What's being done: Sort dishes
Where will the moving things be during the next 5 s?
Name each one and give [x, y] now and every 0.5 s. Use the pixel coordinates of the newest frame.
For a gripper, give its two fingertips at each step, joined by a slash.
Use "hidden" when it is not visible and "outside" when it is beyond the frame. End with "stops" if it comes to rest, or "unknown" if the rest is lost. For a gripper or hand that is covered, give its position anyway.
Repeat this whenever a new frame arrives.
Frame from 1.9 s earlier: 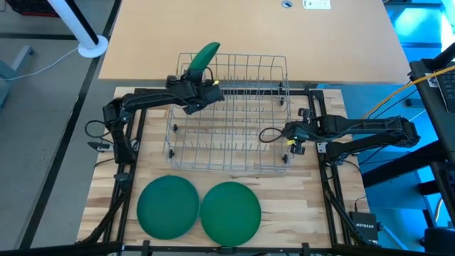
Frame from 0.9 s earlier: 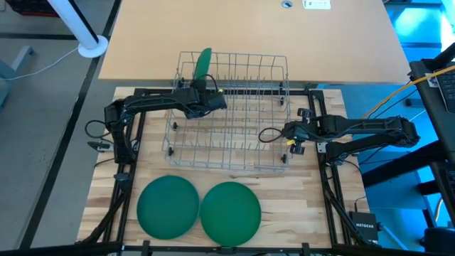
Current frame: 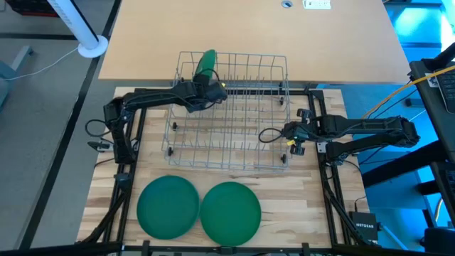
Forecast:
robot's left gripper: [198, 86]/[207, 88] [196, 82]/[205, 84] [208, 75]/[217, 77] [222, 72]/[231, 78] [244, 124]/[247, 134] [231, 161]/[233, 171] [218, 187]/[222, 196] [209, 194]/[215, 203] [206, 187]/[213, 194] stops
robot's right gripper: [290, 132]/[291, 130] [290, 133]/[291, 131] [290, 133]/[291, 131] [290, 133]/[291, 131] [291, 133]/[291, 131] [290, 125]/[290, 123] [288, 121]/[288, 119] [283, 127]/[283, 125] [281, 137]/[281, 135] [281, 162]/[280, 160] [283, 169]/[282, 166]

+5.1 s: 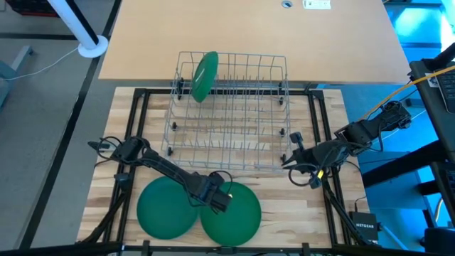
green plate: [230, 214] [233, 213] [237, 215] [237, 218] [248, 211] [265, 151] [268, 88] [262, 76] [256, 70] [253, 68] [251, 66]
robot's left gripper: [206, 189]/[213, 196] [208, 194]/[214, 201] [212, 197]/[213, 197] [214, 194]/[214, 194] [223, 191]/[223, 191] [234, 138]/[234, 138] [234, 89]/[234, 89] [234, 79]/[234, 79] [229, 69]/[229, 69] [225, 59]/[225, 59] [226, 61]/[226, 61]
robot's right gripper: [283, 168]/[282, 166] [283, 167]/[282, 165] [282, 165]/[281, 163] [281, 161]/[281, 159] [290, 134]/[290, 131] [320, 85]/[322, 82] [329, 80]/[330, 76] [332, 73]/[334, 70] [338, 65]/[340, 62] [337, 66]/[339, 64] [327, 82]/[329, 80]

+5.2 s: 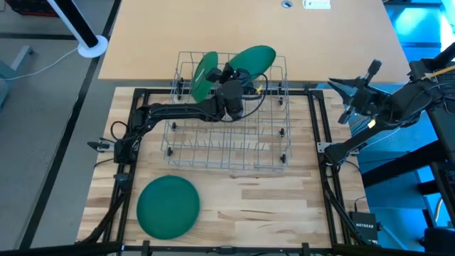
green plate: [250, 65] [252, 66] [255, 65] [257, 63] stops
robot's left gripper: [227, 62]/[227, 62] [229, 62]/[229, 62] [233, 60]/[233, 60] [233, 58]/[233, 58] stops
robot's right gripper: [325, 83]/[326, 80] [361, 40]/[364, 37] [305, 98]/[306, 95] [262, 107]/[262, 105] [277, 55]/[278, 53] [283, 49]/[284, 49] [269, 56]/[270, 56] [268, 57]/[269, 56] [269, 56]/[270, 55] stops

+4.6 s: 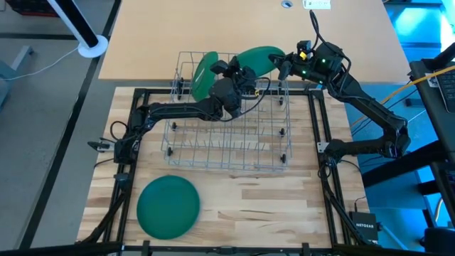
robot's right gripper: [269, 56]/[270, 55] [271, 53]/[271, 54] [272, 52]/[273, 53] [273, 51]/[274, 51] [273, 51]/[274, 51] [273, 51]/[274, 52] [276, 48]/[277, 49] [278, 47]/[278, 48] [281, 42]/[281, 43] [279, 47]/[279, 49] [281, 55]/[281, 57]

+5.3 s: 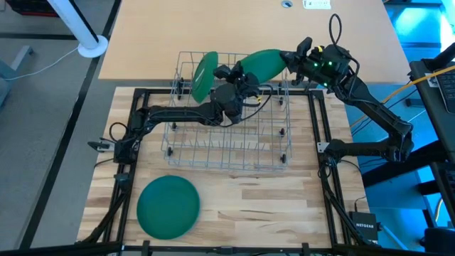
green plate: [262, 68] [262, 68] [263, 69] [264, 72] [266, 76] [267, 78] [267, 79] [267, 79] [267, 78] [266, 75] [266, 72]
robot's left gripper: [240, 62]/[240, 62] [240, 63]/[240, 63] [241, 64]/[241, 64] [245, 67]/[245, 67] [247, 69]/[247, 69] [249, 71]/[249, 71] [249, 71]/[249, 71] [249, 71]/[249, 71] [250, 72]/[250, 72] [250, 72]/[252, 74] [246, 73]/[252, 79]

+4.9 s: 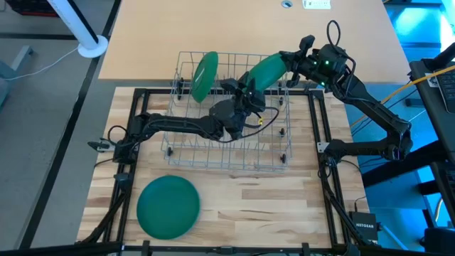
green plate: [266, 73] [264, 66] [264, 55] [262, 65] [246, 67] [240, 66] stops
robot's left gripper: [248, 72]/[253, 78] [242, 75]/[249, 81] [214, 56]/[225, 63] [197, 45]/[210, 52] [200, 46]/[211, 53] [198, 43]/[210, 50] stops
robot's right gripper: [281, 52]/[281, 52] [280, 45]/[280, 45] [274, 47]/[274, 48] [264, 64]/[265, 64] [246, 62]/[246, 62] [243, 63]/[243, 63] [244, 65]/[244, 65] stops

